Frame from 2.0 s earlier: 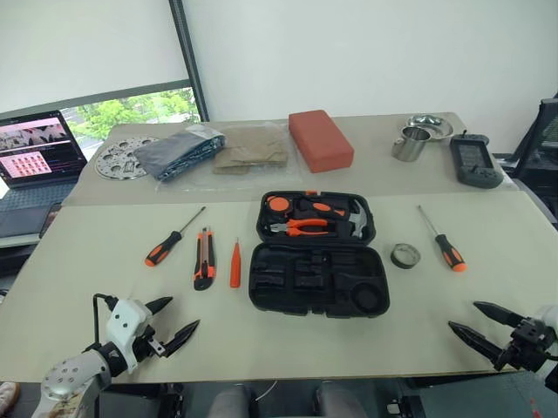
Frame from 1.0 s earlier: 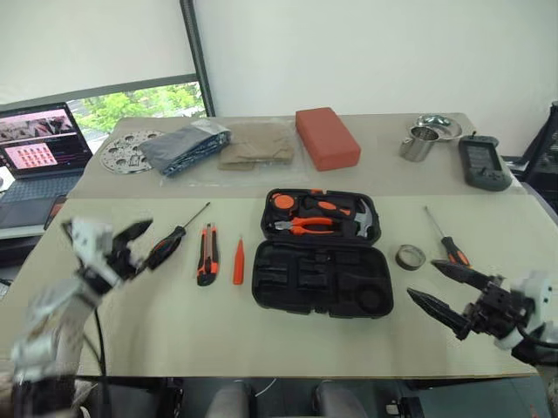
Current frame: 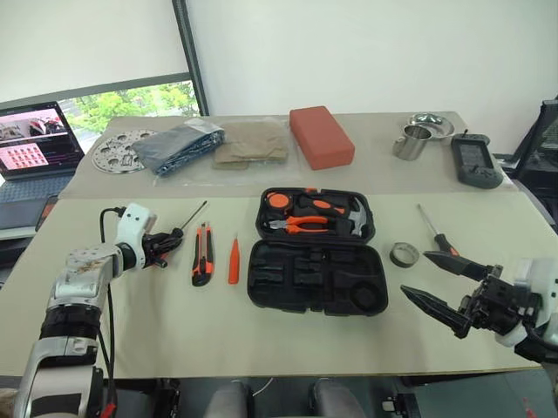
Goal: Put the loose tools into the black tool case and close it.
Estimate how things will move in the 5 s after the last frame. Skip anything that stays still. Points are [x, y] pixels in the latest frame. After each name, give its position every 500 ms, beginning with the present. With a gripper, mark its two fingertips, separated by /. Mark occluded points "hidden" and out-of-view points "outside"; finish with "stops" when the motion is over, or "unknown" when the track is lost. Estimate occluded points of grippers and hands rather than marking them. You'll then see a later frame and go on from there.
black and orange screwdriver: [175, 233] [281, 210] [300, 236] [303, 247] stops
black tool case: [319, 254] [319, 254] [317, 252] [315, 250] [314, 248] stops
left gripper: [177, 234]/[183, 239] [294, 215]/[292, 219] [303, 235]/[300, 242] [308, 245]/[303, 252] [314, 245]/[310, 252] [323, 242]/[322, 247] [332, 238]/[334, 243] [318, 236]/[319, 241] [315, 242]/[315, 246] [299, 198]/[302, 224] [260, 196]/[265, 233]
right gripper: [423, 253]/[400, 286] [459, 260]/[434, 293] [471, 270]/[442, 303] [477, 272]/[444, 305] [477, 270]/[444, 304] [475, 269]/[442, 303] [473, 268]/[441, 302] [475, 273]/[443, 306] [477, 273]/[445, 305] [481, 243]/[446, 262] [463, 237]/[431, 242]

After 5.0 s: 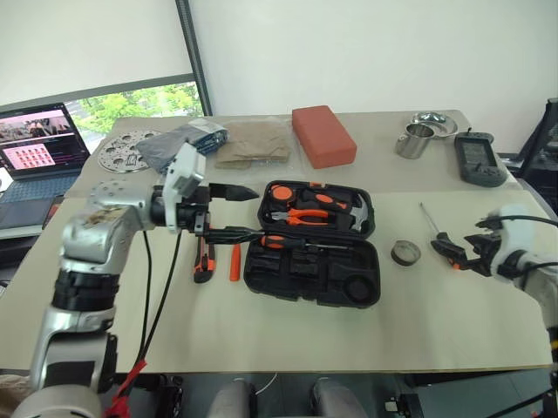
black and orange screwdriver: [445, 242] [442, 237] [393, 206] [345, 240] [324, 253] [324, 255] stops
left gripper: [260, 196]/[265, 233] [244, 212]/[252, 251] [232, 207]/[242, 245] [216, 217]/[227, 254] [209, 226]/[217, 266] [211, 231]/[214, 275] [211, 226]/[214, 270] [212, 224]/[216, 267] [214, 225]/[218, 268] [212, 231]/[216, 273] [204, 235]/[210, 276]
right gripper: [463, 237]/[431, 242] [453, 245]/[442, 249] [408, 210]/[396, 220] [351, 238]/[347, 250] [325, 249]/[326, 261] [330, 247]/[328, 264] [340, 240]/[334, 267] [326, 222]/[321, 234] [328, 246]/[326, 252] [328, 249]/[326, 254] [320, 253]/[319, 258]

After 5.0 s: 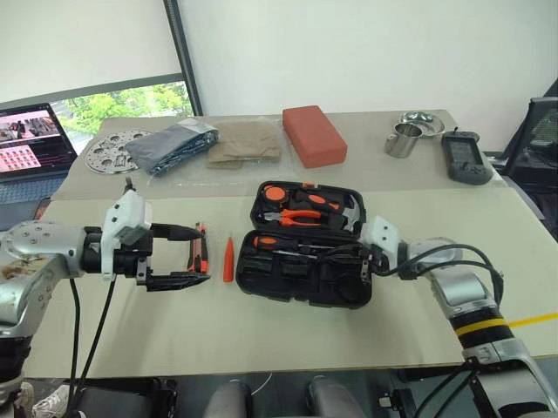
left gripper: [204, 235]/[210, 276] [184, 235]/[201, 267] [197, 233]/[230, 250] [215, 239]/[242, 246] [225, 243]/[242, 245] [232, 245]/[248, 247] [231, 242]/[245, 245] [229, 239]/[242, 242] [224, 235]/[242, 239] [224, 244]/[248, 253] [229, 246]/[248, 253]
right gripper: [320, 253]/[319, 258] [329, 256]/[328, 261] [344, 238]/[334, 263] [367, 230]/[351, 254] [389, 234]/[373, 261] [398, 239]/[385, 269] [402, 241]/[389, 274] [407, 243]/[393, 280] stops

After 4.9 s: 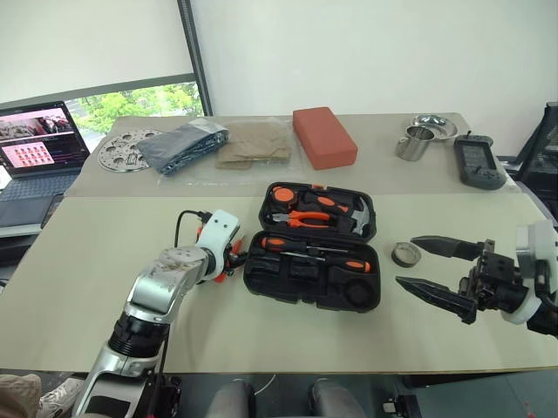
orange tester pen: [228, 260] [228, 260] [228, 261] [227, 261] [225, 261] [226, 262] [236, 206] [276, 238] [290, 259] stops
left gripper: [228, 246]/[248, 253] [229, 246]/[249, 253] [228, 243]/[237, 246] [226, 231]/[241, 235] [223, 236]/[242, 238] [226, 255]/[237, 259] [235, 203]/[245, 209] [272, 233]/[275, 245] [286, 253]/[284, 265] [289, 254]/[288, 266] [293, 254]/[289, 269]
right gripper: [410, 239]/[395, 278] [410, 240]/[395, 280] [412, 242]/[397, 281] [412, 241]/[397, 280] [414, 240]/[398, 279] [417, 242]/[401, 281] [418, 239]/[402, 278] [420, 245]/[403, 283] stops

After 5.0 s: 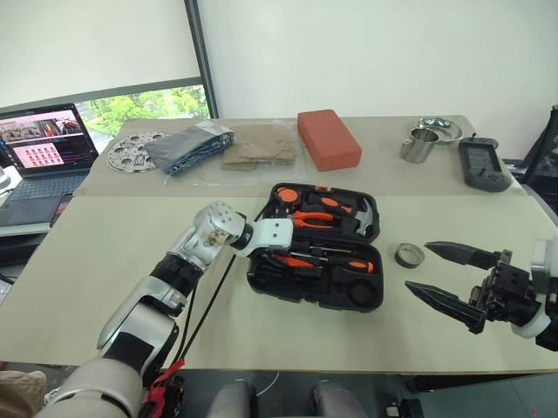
orange and black utility knife: hidden hidden [201, 250] [201, 250] [200, 250] [199, 250] [199, 250] [200, 250] [206, 249] [235, 230] [279, 242]
left gripper: [293, 254]/[289, 269] [293, 248]/[287, 268] [292, 242]/[284, 268] [271, 238]/[267, 267] [242, 234]/[246, 264] [218, 233]/[230, 264] [188, 242]/[210, 255] [192, 245]/[220, 253] [202, 245]/[222, 250] [234, 225]/[244, 236] [277, 233]/[280, 252]
right gripper: [424, 245]/[405, 282] [423, 244]/[404, 281] [423, 243]/[404, 280] [407, 240]/[388, 274] [383, 236]/[362, 264] [358, 235]/[339, 262] [346, 239]/[332, 272] [356, 235]/[343, 272] [358, 233]/[346, 272] [370, 238]/[357, 276] [397, 248]/[382, 285]

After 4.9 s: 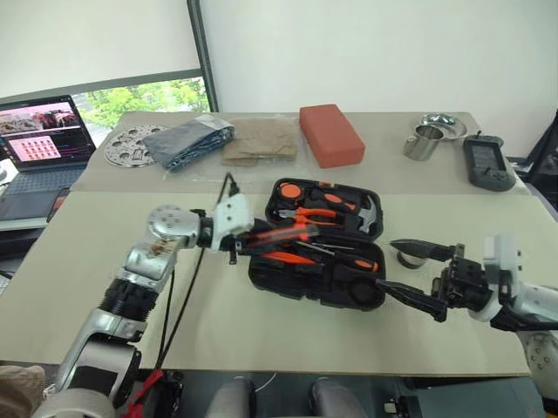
orange and black utility knife: [276, 237] [294, 264] [300, 275] [300, 278] [302, 284] stops
left gripper: [273, 226]/[277, 246] [291, 258]/[290, 273] [298, 270]/[296, 284] [300, 268]/[296, 288] [313, 255]/[310, 281] [317, 265]/[316, 279] [313, 279]/[312, 284] [317, 281]/[316, 286] [316, 279]/[315, 284] [282, 255]/[284, 276] [248, 230]/[253, 268]
right gripper: [389, 243]/[375, 280] [432, 268]/[412, 307] [448, 274]/[426, 315] [448, 269]/[426, 311] [446, 265]/[425, 307] [444, 263]/[423, 304] [442, 262]/[420, 302] [439, 260]/[418, 301] [435, 256]/[414, 296] [397, 249]/[379, 271] [358, 243]/[344, 246]

